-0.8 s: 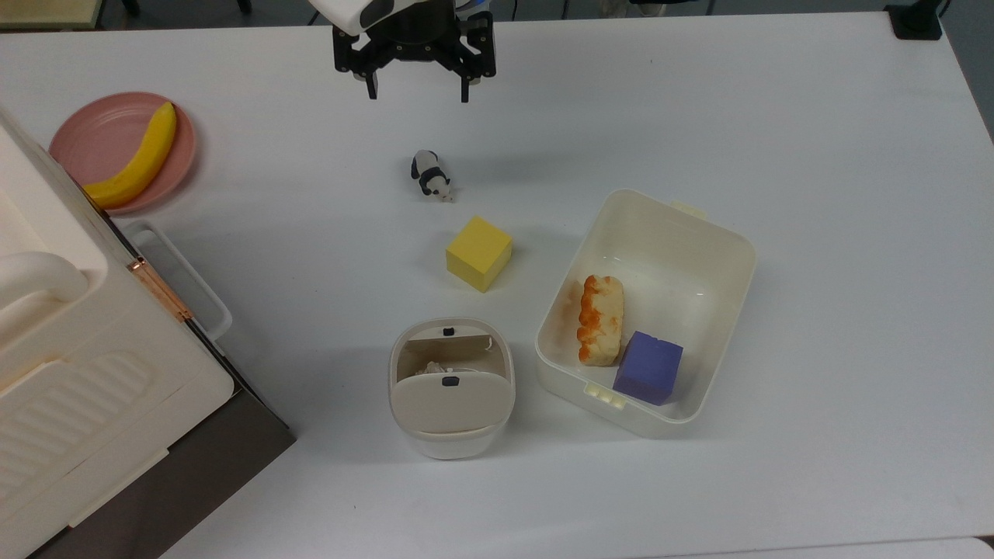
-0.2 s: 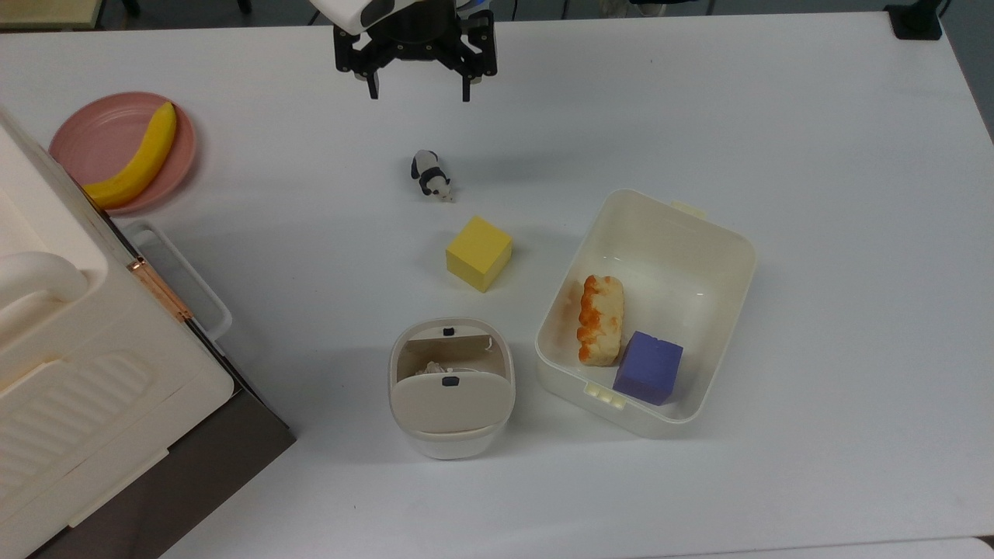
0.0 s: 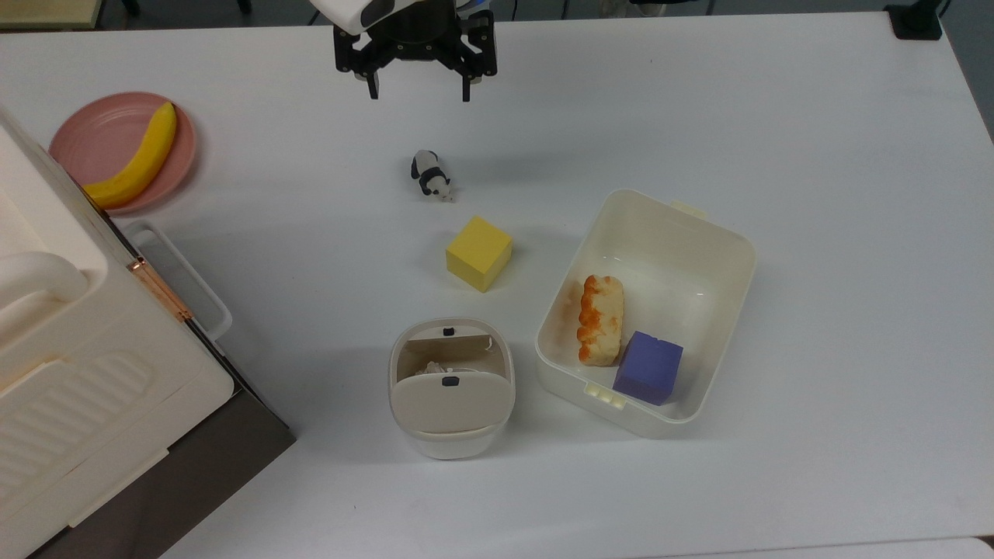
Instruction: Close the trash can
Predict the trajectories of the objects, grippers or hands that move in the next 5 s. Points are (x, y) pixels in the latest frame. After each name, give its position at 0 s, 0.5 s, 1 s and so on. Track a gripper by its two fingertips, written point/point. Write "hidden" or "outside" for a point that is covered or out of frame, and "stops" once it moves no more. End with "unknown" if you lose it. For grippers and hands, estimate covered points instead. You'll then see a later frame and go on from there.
white trash can lid: (450, 402) (450, 402) (450, 402) (450, 402) (450, 402) (450, 402) (450, 399) (450, 382) (450, 368) stops
gripper: (380, 94)/(463, 96) (383, 106)/(466, 108) (391, 123)/(471, 119) (406, 176)/(472, 171) (429, 251)/(459, 249) (416, 358)/(441, 358) (443, 394)/(454, 394) (458, 395)/(462, 395) (461, 379)/(462, 379) (464, 369)/(472, 369) (412, 256)/(479, 261)

